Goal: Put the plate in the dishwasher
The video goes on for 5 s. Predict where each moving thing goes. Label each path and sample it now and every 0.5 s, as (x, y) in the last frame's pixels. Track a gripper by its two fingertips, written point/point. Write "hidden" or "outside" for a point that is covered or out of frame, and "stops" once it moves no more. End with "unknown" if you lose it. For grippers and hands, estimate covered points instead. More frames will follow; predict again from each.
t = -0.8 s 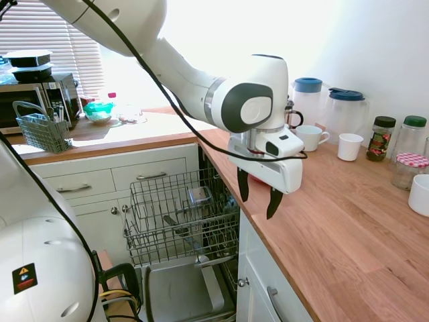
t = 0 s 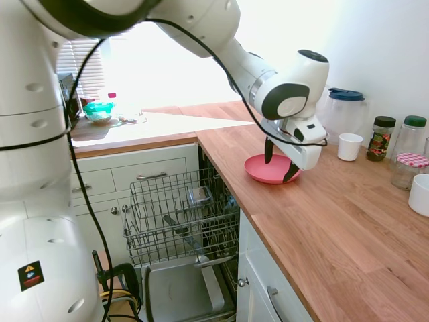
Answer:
red plate: (271, 168) (271, 168) (271, 168) (270, 168) (269, 156) (235, 140) (183, 143) (160, 159) (168, 176) (165, 192) (163, 200)
robot gripper: (267, 164)/(283, 183) (272, 168)/(284, 184) (277, 173)/(285, 185) (281, 176)/(284, 184) (285, 164)/(286, 169) (251, 141)/(253, 143) (193, 136)/(196, 136) (163, 145)/(165, 144) (165, 160)/(168, 158) (161, 175)/(163, 173) (158, 182)/(161, 181)

